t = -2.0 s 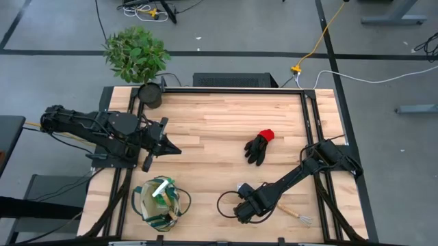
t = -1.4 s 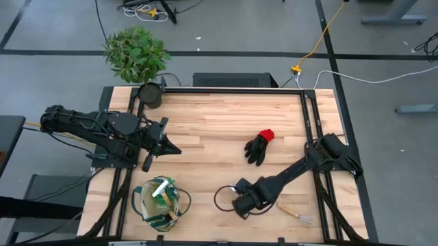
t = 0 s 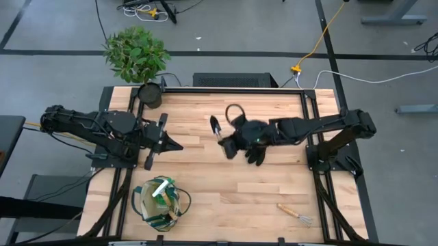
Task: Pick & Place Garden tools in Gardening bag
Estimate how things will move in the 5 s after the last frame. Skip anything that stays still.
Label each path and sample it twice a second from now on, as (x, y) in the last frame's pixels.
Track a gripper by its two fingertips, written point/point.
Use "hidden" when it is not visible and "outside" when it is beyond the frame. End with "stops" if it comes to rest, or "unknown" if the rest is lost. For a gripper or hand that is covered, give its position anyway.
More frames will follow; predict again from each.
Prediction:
wooden-handled trowel: (219, 135) (215, 113) (214, 111) (213, 110) stops
robot's left gripper: (183, 148)/(183, 148) (185, 139)/(184, 142) (190, 126)/(190, 136) (204, 128)/(202, 137) (209, 127)/(208, 132) (210, 124)/(209, 128) (217, 124)/(217, 127) (221, 123)/(220, 125) stops
robot's right gripper: (219, 142)/(220, 141) (213, 120)/(214, 120) (211, 112)/(211, 111) (210, 110)/(211, 111) (210, 115)/(210, 115) stops

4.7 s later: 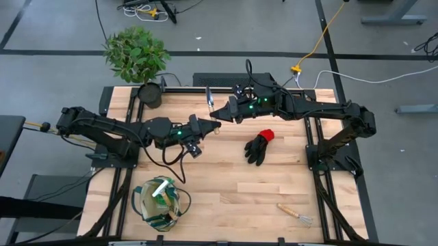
wooden-handled trowel: (212, 109) (208, 110) (204, 111) (185, 109) (183, 118) (182, 128) (179, 145) (172, 166) (168, 181) (166, 193) (165, 205)
robot's left gripper: (220, 123)/(220, 125) (220, 124)/(220, 126) (213, 122)/(213, 124) (189, 111)/(191, 115) (184, 113)/(186, 118) (186, 121)/(186, 126) (186, 142)/(185, 146) (176, 166)/(173, 170) (164, 183)/(160, 186) (163, 199)/(158, 203) (166, 212)/(162, 215)
robot's right gripper: (210, 115)/(211, 116) (210, 115)/(212, 117) (219, 104)/(219, 105) (225, 100)/(225, 99) (225, 100)/(225, 96) (224, 101)/(224, 101) (224, 110)/(224, 110) stops

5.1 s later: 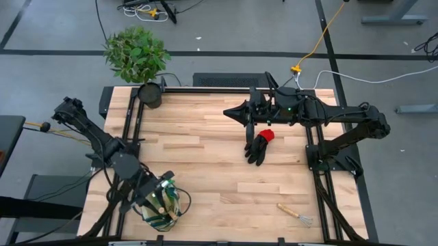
robot's left gripper: (166, 212)/(162, 215) (171, 214)/(167, 217) (173, 210)/(170, 213) (174, 208)/(169, 213) (181, 192)/(177, 198) (187, 169)/(183, 175) (189, 141)/(186, 153) (186, 128)/(185, 140) stops
robot's right gripper: (224, 113)/(224, 113) (224, 114)/(224, 114) (224, 114)/(224, 114) (224, 113)/(224, 113) (224, 115)/(224, 115) (226, 121)/(227, 117) (233, 127)/(234, 119) (248, 147)/(248, 139) (260, 170)/(260, 162) (279, 190)/(279, 182) (285, 209)/(285, 201)

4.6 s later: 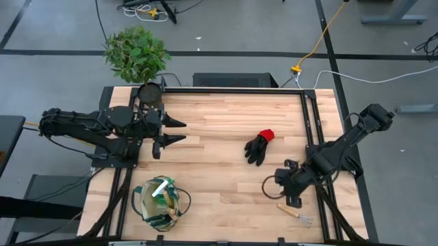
wooden-handled hand rake: (295, 215) (295, 215) (295, 215) (295, 215) (295, 215) hidden (266, 193) (259, 181) (248, 161) (237, 141) (230, 133)
robot's right gripper: (281, 194)/(281, 186) (287, 211)/(287, 204) (288, 217)/(289, 209) (286, 215)/(288, 208) (286, 212)/(287, 209) (283, 212)/(284, 209) (267, 199)/(268, 196) (248, 186)/(248, 183) (236, 164)/(236, 161) (230, 138)/(230, 136) (230, 122)/(230, 119)

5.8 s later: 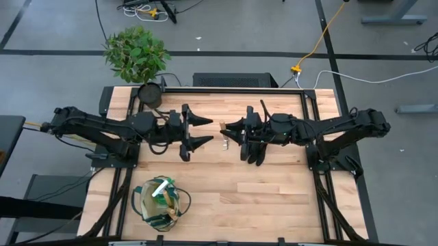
wooden-handled hand rake: (224, 135) (224, 137) (224, 138) (224, 139) (224, 139) (224, 139) (224, 141) (219, 139) (209, 142) (191, 157) (180, 177)
robot's left gripper: (212, 121)/(213, 136) (219, 120)/(220, 136) (223, 119)/(223, 135) (227, 123)/(227, 138) (228, 125)/(228, 136) (228, 128)/(228, 133) (228, 130)/(228, 134) (227, 131)/(227, 135) (213, 128)/(213, 132) (197, 145)/(195, 149) (184, 178)/(181, 183)
robot's right gripper: (220, 130)/(221, 127) (220, 132)/(221, 129) (220, 134)/(221, 131) (220, 135)/(221, 132) (220, 136)/(221, 132) (220, 136)/(221, 133) (220, 137)/(221, 134) (221, 141)/(222, 132) (230, 138)/(231, 127) stops

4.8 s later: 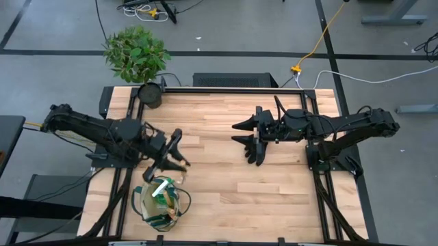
wooden-handled hand rake: (183, 172) (175, 185) (168, 197) (161, 210) (163, 209) (163, 207) (164, 207) stops
robot's left gripper: (190, 166)/(187, 170) (172, 197)/(169, 201) (166, 208)/(163, 212) (167, 212)/(164, 216) (172, 209)/(169, 213) (172, 208)/(170, 212) (176, 210)/(173, 214) (177, 207)/(173, 214) (183, 199)/(178, 210) (185, 179)/(182, 188) (182, 165)/(180, 173)
robot's right gripper: (232, 138)/(232, 127) (231, 136)/(232, 126) (231, 134)/(233, 125) (231, 134)/(233, 125) (231, 134)/(233, 125) (231, 134)/(232, 125) (231, 134)/(232, 125) (231, 134)/(232, 125) (231, 135)/(233, 126) (233, 140)/(235, 131) (239, 141)/(240, 132)

